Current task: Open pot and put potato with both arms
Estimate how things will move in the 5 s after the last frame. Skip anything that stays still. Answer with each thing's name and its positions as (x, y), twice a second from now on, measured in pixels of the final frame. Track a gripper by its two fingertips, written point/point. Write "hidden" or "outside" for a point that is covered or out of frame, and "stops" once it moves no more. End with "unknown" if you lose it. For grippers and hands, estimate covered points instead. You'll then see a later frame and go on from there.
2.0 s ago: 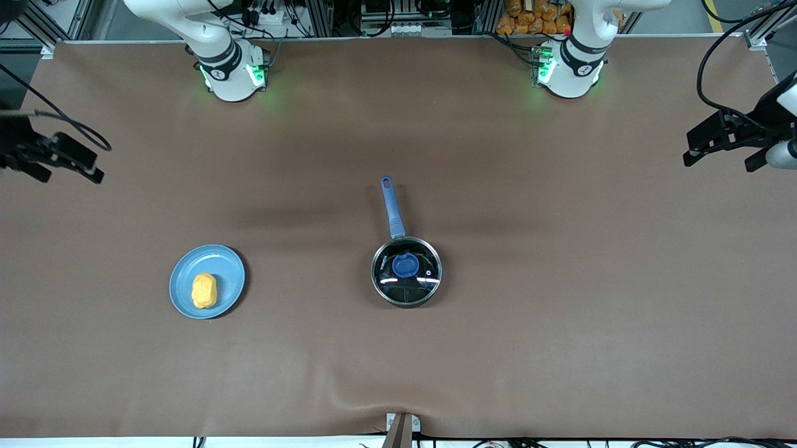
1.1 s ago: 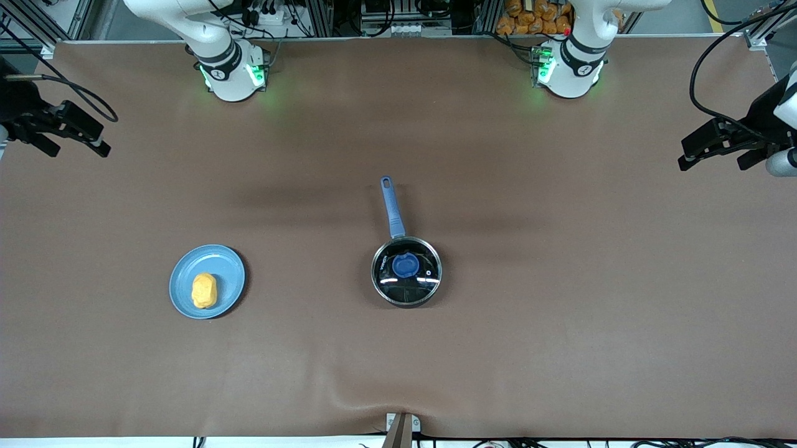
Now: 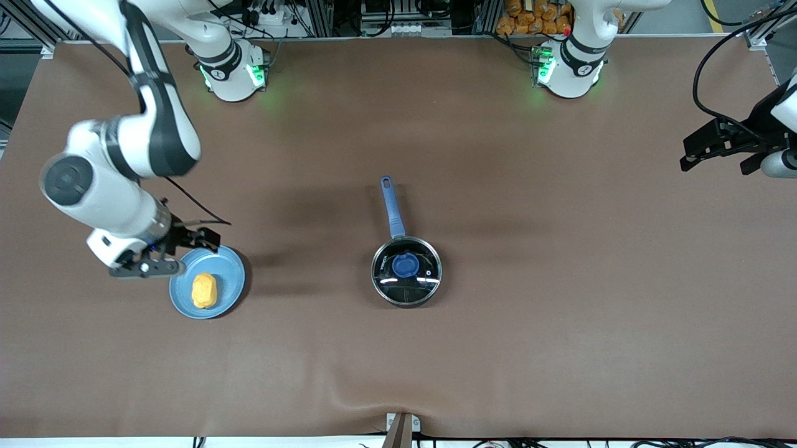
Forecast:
yellow potato: (204, 291) (204, 291) (204, 291) (204, 291) (204, 291) (205, 291) (230, 282) (254, 273) (280, 265) (315, 260) (360, 256)
glass lid with blue knob: (406, 270) (406, 270) (406, 270) (406, 270) (406, 270) (406, 270) (406, 270) (406, 270) (407, 270) (430, 268) (477, 263)
robot's left gripper: (683, 167)/(739, 170) (664, 175)/(718, 178) (554, 206)/(602, 209) (482, 235)/(525, 237) (419, 252)/(459, 251) (398, 267)/(436, 264) (391, 271)/(427, 269) (388, 270)/(423, 268) (393, 274)/(415, 271) (396, 280)/(419, 276) (449, 271)/(475, 268)
robot's right gripper: (176, 252)/(215, 250) (180, 277)/(217, 272) (175, 290)/(211, 284) (183, 300)/(218, 294) (192, 302)/(213, 299) (193, 303)/(214, 299) (202, 298)/(224, 295) (239, 285)/(262, 285) (270, 278)/(292, 278) (298, 268)/(320, 269) (337, 262)/(360, 262)

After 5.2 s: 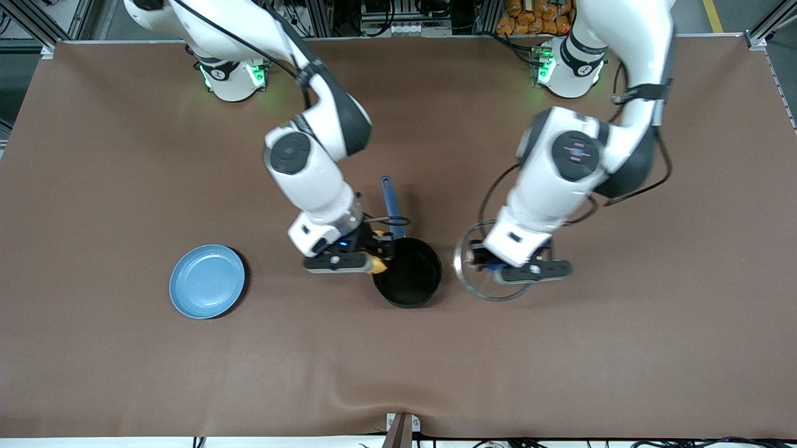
yellow potato: (376, 255) (400, 268) (411, 273) hidden hidden (416, 271) hidden (416, 271) stops
glass lid with blue knob: (493, 261) (549, 264) (571, 275) (566, 280) (561, 283) stops
robot's left gripper: (478, 268)/(503, 265) (547, 268)/(571, 269) (559, 281)/(582, 283) (551, 286)/(573, 288) (549, 284)/(574, 286) (549, 285)/(578, 289) (571, 282)/(605, 286) (589, 261)/(631, 267) (600, 256)/(644, 262) (638, 210)/(688, 217) (661, 188)/(715, 191)
robot's right gripper: (363, 264)/(385, 263) (388, 284)/(409, 281) (400, 283)/(420, 278) (400, 282)/(419, 277) (403, 283)/(421, 278) (402, 284)/(425, 277) (397, 291)/(431, 280) (351, 296)/(390, 289) (260, 281)/(306, 282) (163, 266)/(209, 269) (111, 242)/(155, 248)

